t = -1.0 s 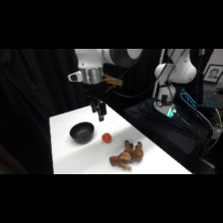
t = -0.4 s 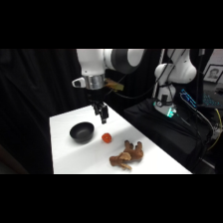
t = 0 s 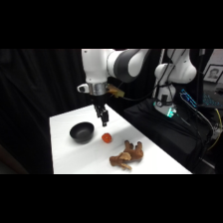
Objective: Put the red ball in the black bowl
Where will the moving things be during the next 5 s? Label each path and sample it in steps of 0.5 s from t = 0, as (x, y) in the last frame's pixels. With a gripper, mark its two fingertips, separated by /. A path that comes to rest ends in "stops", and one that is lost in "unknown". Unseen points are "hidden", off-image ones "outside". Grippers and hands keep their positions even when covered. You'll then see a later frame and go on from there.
red ball: (107, 138) (107, 138) (107, 138) (107, 138) (107, 138) (107, 138) (107, 138) (107, 138) (103, 131) (98, 123) (92, 117)
gripper: (99, 117)/(105, 125) (100, 118)/(104, 126) (102, 122)/(104, 130) (104, 126)/(106, 135) (106, 130)/(108, 139) (107, 133)/(109, 140) (108, 137)/(109, 138) (108, 137)/(108, 138) (107, 130)/(107, 131) (102, 121)/(102, 122) (94, 115)/(94, 116)

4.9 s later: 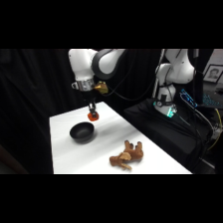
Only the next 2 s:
red ball: (93, 116) (89, 119) (84, 122) (82, 126) (84, 129)
gripper: (95, 116)/(95, 116) (86, 114)/(86, 115) (85, 120)/(85, 121) (84, 125)/(84, 126) (84, 125)/(83, 129)

